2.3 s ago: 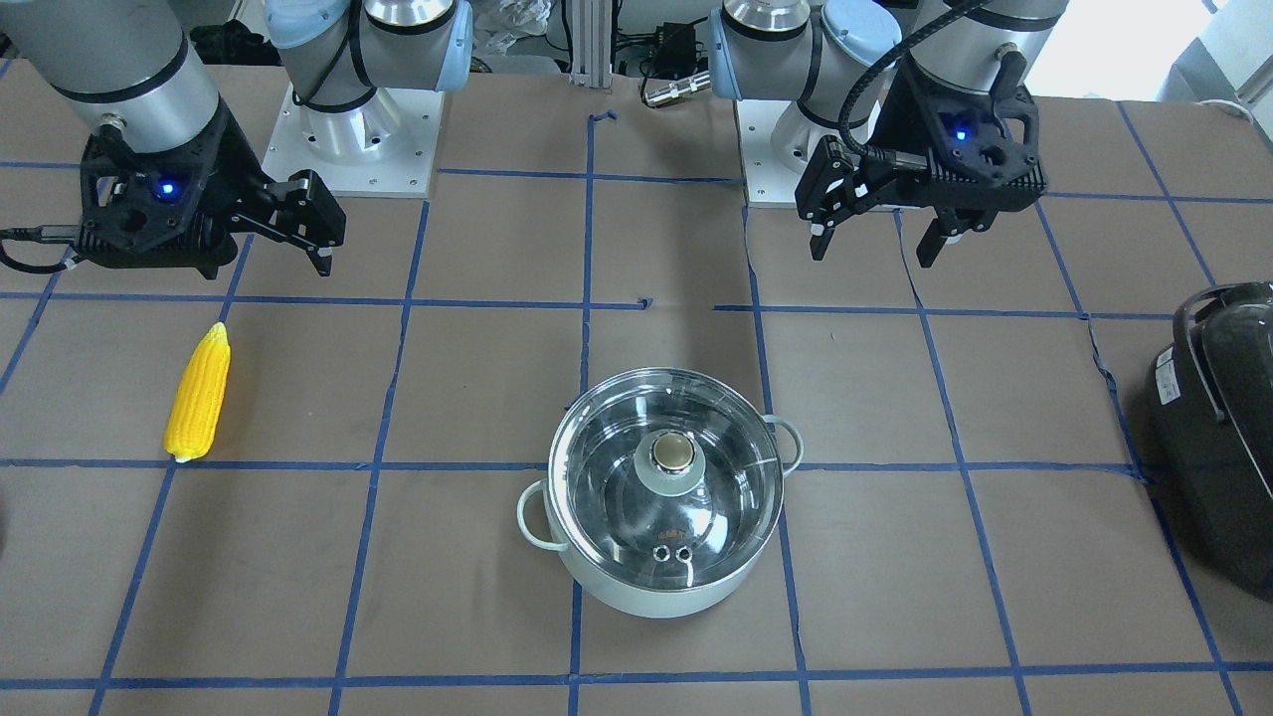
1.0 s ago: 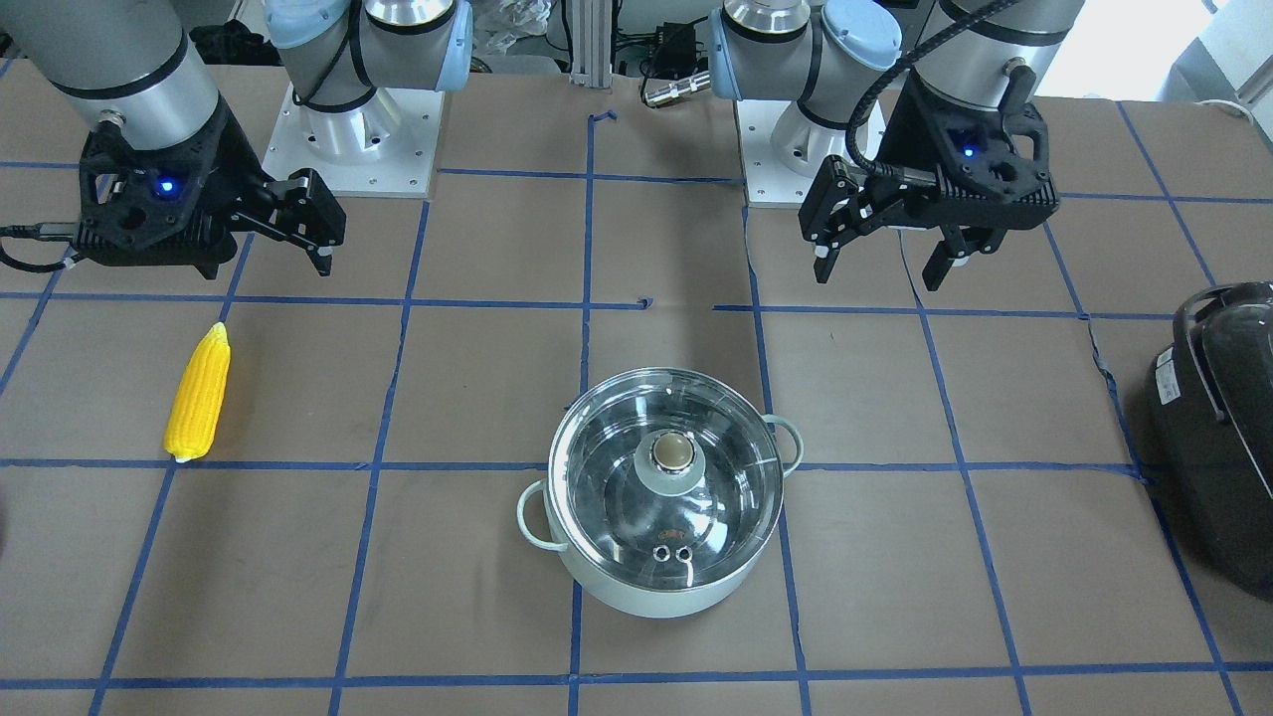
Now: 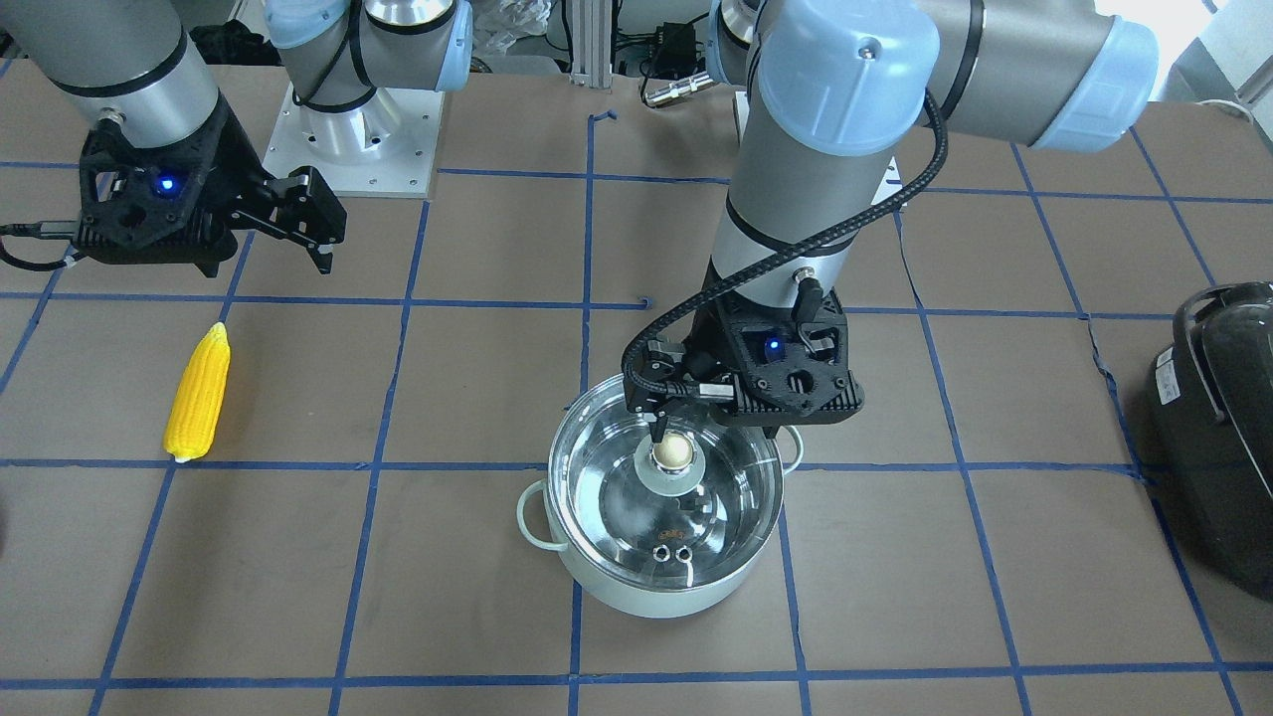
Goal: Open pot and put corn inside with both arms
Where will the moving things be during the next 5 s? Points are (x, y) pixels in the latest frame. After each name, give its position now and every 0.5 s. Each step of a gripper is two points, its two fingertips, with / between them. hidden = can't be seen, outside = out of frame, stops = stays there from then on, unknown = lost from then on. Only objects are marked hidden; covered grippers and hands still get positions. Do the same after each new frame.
glass pot lid: (666, 475) (666, 475) (666, 475) (666, 475) (666, 475) (666, 475) (669, 474) (672, 473) (674, 471) (858, 473) (926, 481)
robot's left gripper: (763, 428)/(660, 432) (770, 420)/(665, 418) (827, 399)/(723, 396) (752, 462)/(655, 463) (719, 473)/(632, 474) (705, 477)/(620, 477) (701, 461)/(620, 460) (685, 462)/(635, 461) (709, 447)/(659, 446) (946, 456)/(896, 455) (1050, 467)/(1009, 468)
robot's right gripper: (325, 266)/(221, 268) (321, 268)/(217, 270) (322, 271)/(220, 272) (324, 269)/(223, 271) (324, 269)/(222, 271) (324, 269)/(222, 271) (262, 279)/(159, 274) (174, 314)/(80, 307) (202, 353)/(124, 353) (225, 374)/(152, 376) (228, 392)/(164, 396)

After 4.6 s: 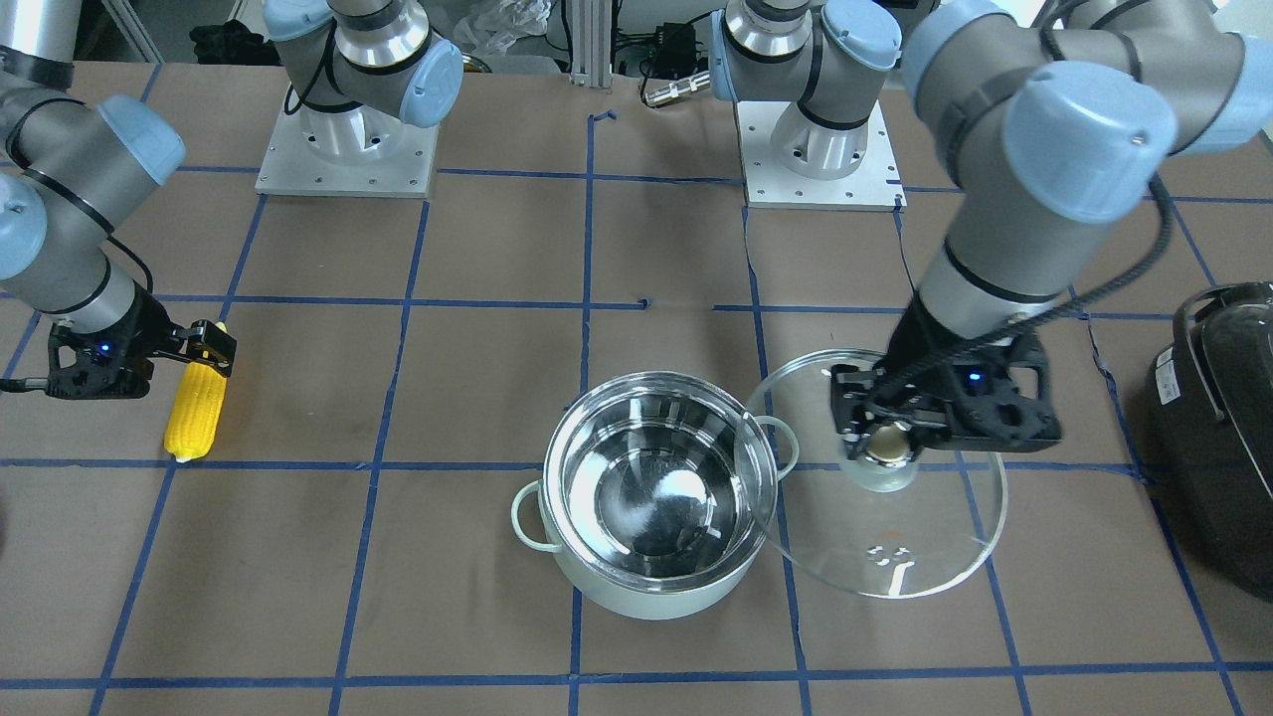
yellow corn cob: (197, 392) (178, 400) (159, 408) (250, 424) (369, 447) (489, 472) (609, 497) (655, 504) (661, 502) stops
glass pot lid: (877, 473) (931, 481) (985, 490) (985, 487) (979, 487) stops
robot's left gripper: (969, 457)/(920, 457) (1046, 470)/(1006, 471) (1023, 482)/(985, 481) (1011, 479)/(973, 474) (1026, 474)/(965, 466) (1092, 422)/(1009, 411) (1122, 281)/(1024, 276) (1003, 267)/(907, 271) (981, 255)/(886, 258) (930, 262)/(835, 258) (917, 262)/(819, 255)
robot's right gripper: (225, 376)/(152, 379) (228, 394)/(166, 397) (185, 414)/(150, 415) (247, 437)/(206, 434) (456, 454)/(419, 451) (600, 479)/(564, 479) (653, 490)/(621, 491) (668, 479)/(622, 482) (681, 463)/(593, 468) (516, 452)/(413, 444) (291, 354)/(185, 347)

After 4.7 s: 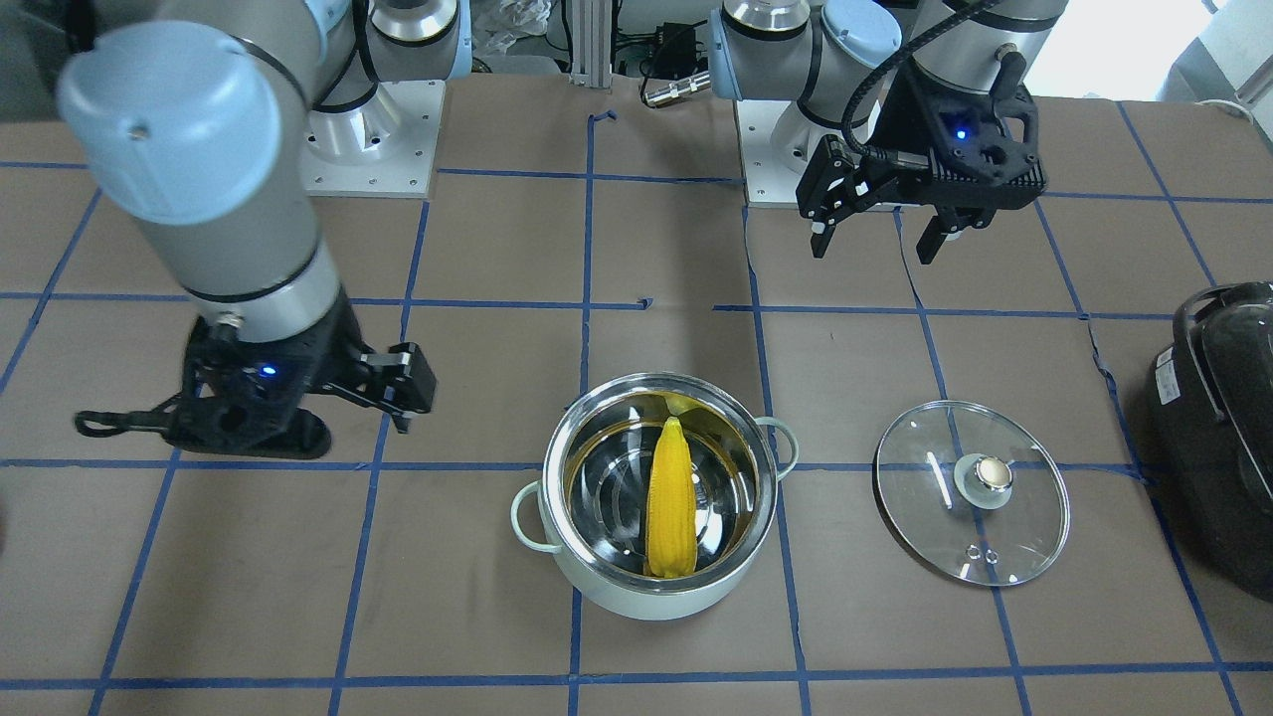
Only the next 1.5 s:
robot's left gripper: (917, 260)/(821, 255) (924, 270)/(825, 264) (957, 292)/(851, 290) (939, 294)/(834, 288)
robot's right gripper: (412, 424)/(305, 417) (276, 319)/(174, 310) (314, 289)/(214, 276) (332, 254)/(230, 243)

